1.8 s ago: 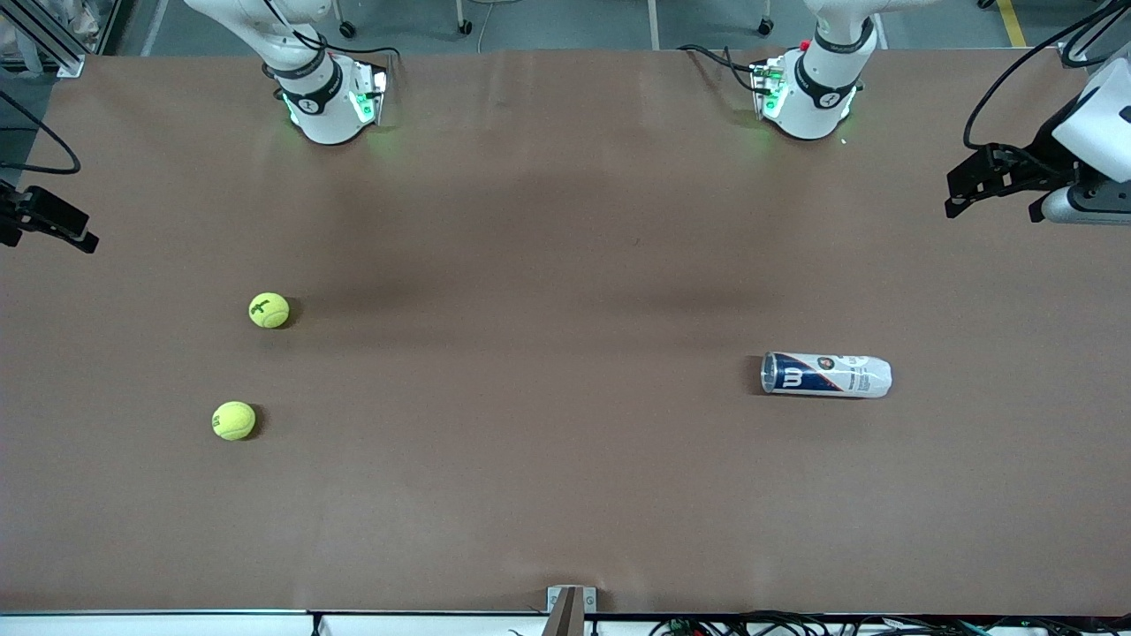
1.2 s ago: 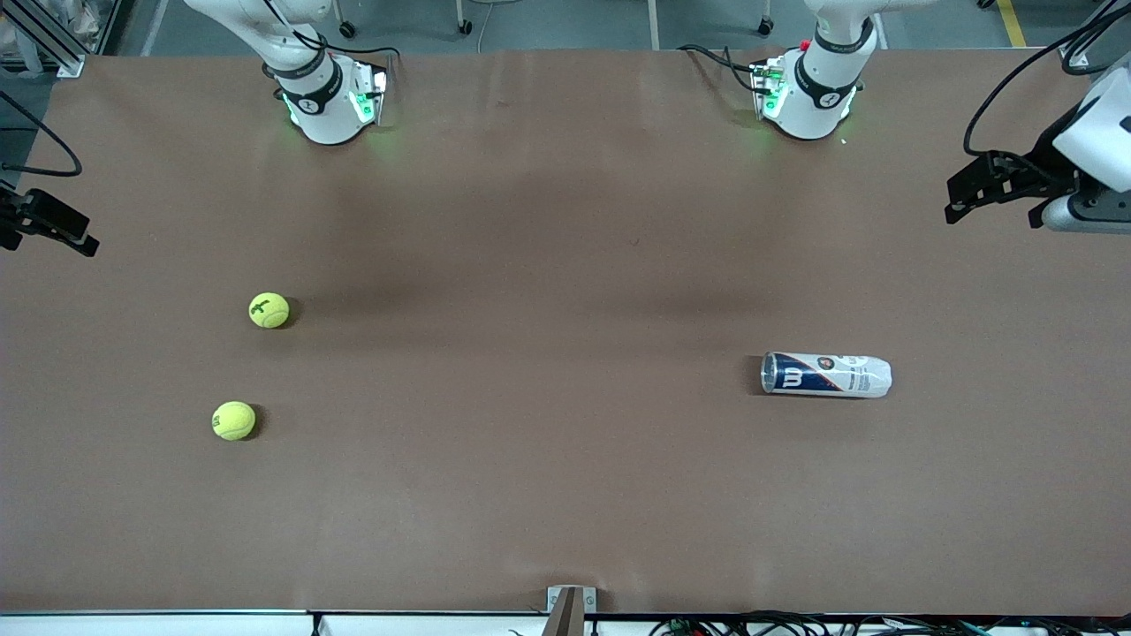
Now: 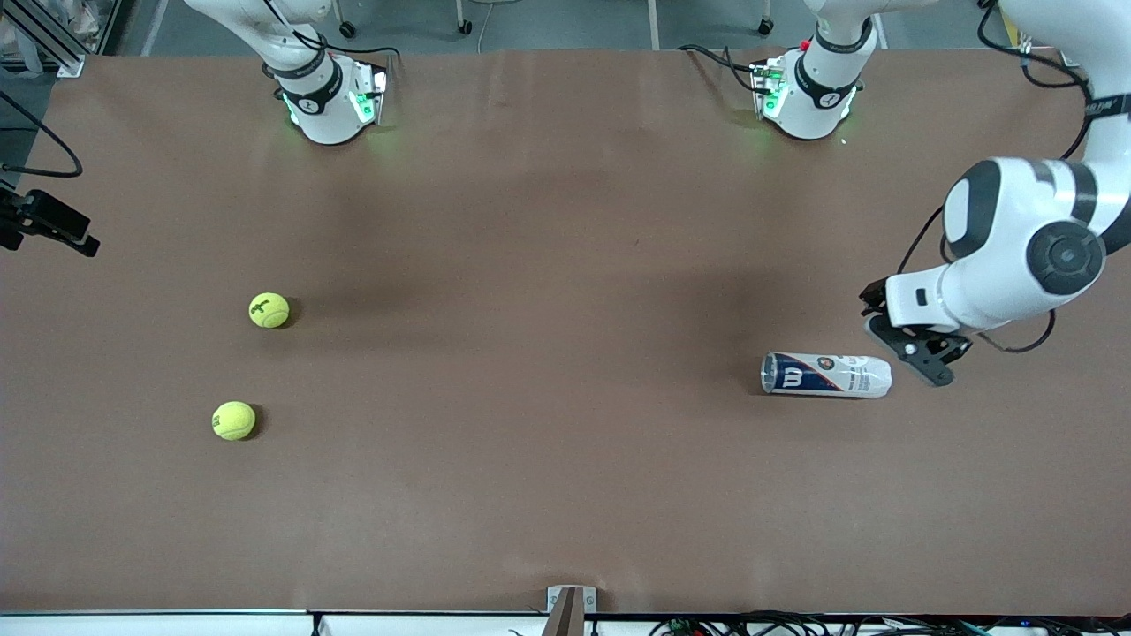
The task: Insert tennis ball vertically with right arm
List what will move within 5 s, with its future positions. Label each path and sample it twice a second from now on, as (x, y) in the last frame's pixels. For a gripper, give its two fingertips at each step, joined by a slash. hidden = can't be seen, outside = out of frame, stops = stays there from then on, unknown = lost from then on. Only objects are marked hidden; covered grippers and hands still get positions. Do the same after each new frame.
white and blue tennis ball can: (825, 375) (825, 375) (825, 375) (825, 375) (825, 375) (825, 375) (825, 375) (825, 375) (817, 378) (755, 381) (665, 381)
robot's left gripper: (868, 309)/(914, 345) (863, 332)/(891, 378) (851, 339)/(872, 385) (843, 339)/(860, 386) (832, 343)/(849, 388) (832, 348)/(849, 392) (827, 348)/(843, 391) (827, 354)/(841, 392) (827, 360)/(838, 392) (761, 371)/(768, 405) (665, 367)/(675, 402)
robot's right gripper: (23, 244)/(93, 250) (20, 244)/(91, 250) (23, 244)/(93, 250) (28, 249)/(97, 256) (131, 279)/(186, 284) (202, 296)/(249, 300) (229, 304)/(274, 307) (236, 305)/(279, 309) (241, 305)/(282, 308) stops

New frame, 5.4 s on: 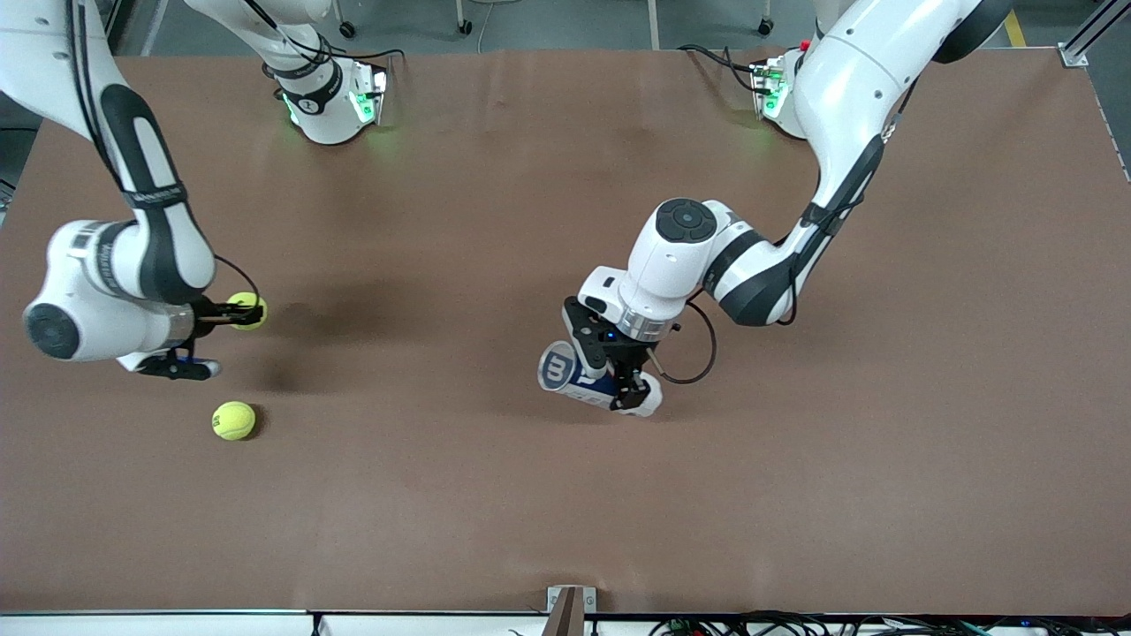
yellow tennis ball: (246, 311) (242, 317) (343, 311) (431, 304) (452, 310) (462, 323) (469, 331) (479, 332) (495, 334) stops
white and blue tennis ball can: (599, 380) (537, 371) (518, 355) (504, 343) stops
robot's left gripper: (599, 373)/(614, 406) (529, 369)/(549, 401) (488, 339)/(511, 370) stops
robot's right gripper: (226, 307)/(256, 309) (223, 314)/(254, 313) (346, 319)/(372, 312) (417, 300)/(445, 294) (435, 308)/(464, 302) (445, 325)/(474, 320) (455, 330)/(484, 324) (462, 332)/(491, 326) (454, 328)/(499, 324) (243, 379)/(293, 387) (199, 419)/(249, 418)

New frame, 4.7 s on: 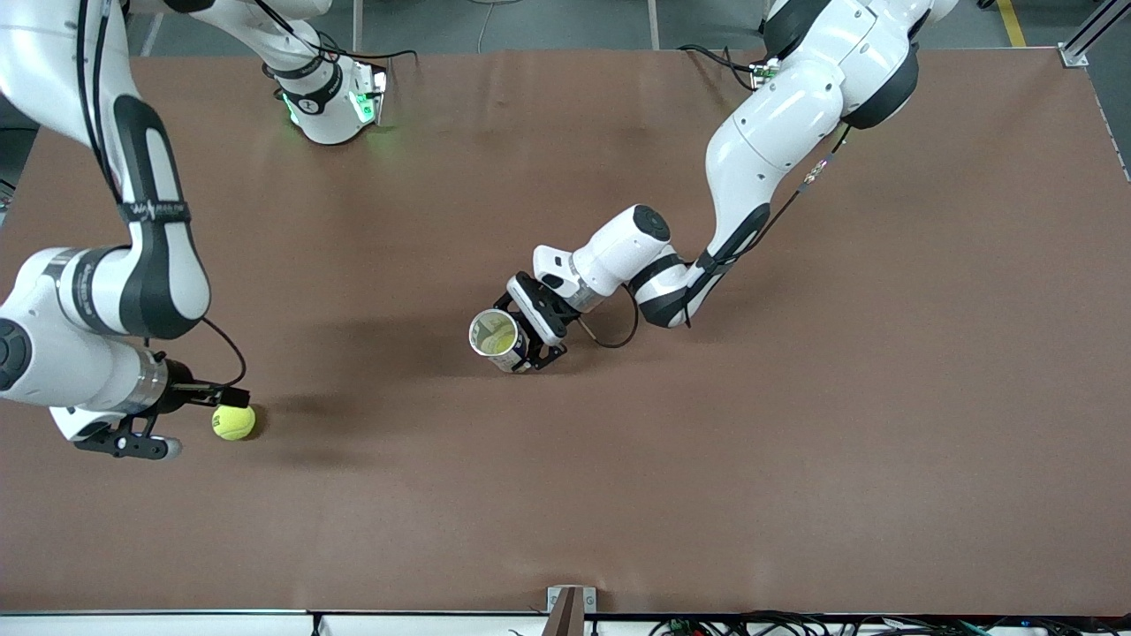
yellow tennis ball: (233, 420) (233, 420) (233, 420) (237, 420) (266, 398) (336, 357) (399, 347) (462, 338) (485, 336) (494, 337) (500, 339)
robot's right gripper: (191, 394)/(243, 401) (204, 421)/(253, 418) (202, 423)/(251, 419) (213, 423)/(245, 420) (233, 414)/(264, 410) (357, 340)/(381, 338) (434, 325)/(460, 321) (462, 338)/(489, 335) (472, 332)/(499, 327) (466, 334)/(498, 329) (442, 341)/(485, 334)

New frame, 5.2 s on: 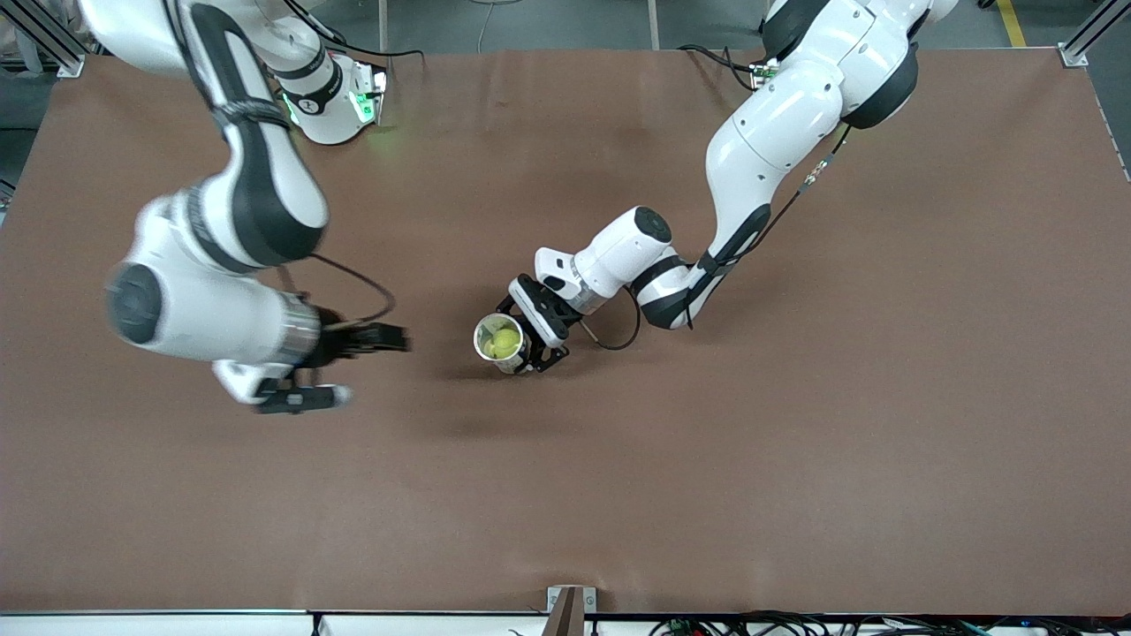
robot's left gripper: (493, 339)/(515, 370) (500, 338)/(528, 376) (504, 334)/(531, 372) (510, 326)/(536, 363) (528, 322)/(554, 358) (573, 320)/(603, 354) (645, 335)/(688, 364) (756, 343)/(820, 360) (896, 341)/(972, 341) (950, 239)/(1029, 236) (943, 176)/(1021, 176)
robot's right gripper: (359, 351)/(408, 344) (105, 303)/(175, 310) (9, 287)/(81, 303) outside/(48, 288) outside/(47, 288) outside/(58, 280) outside/(70, 264) stops

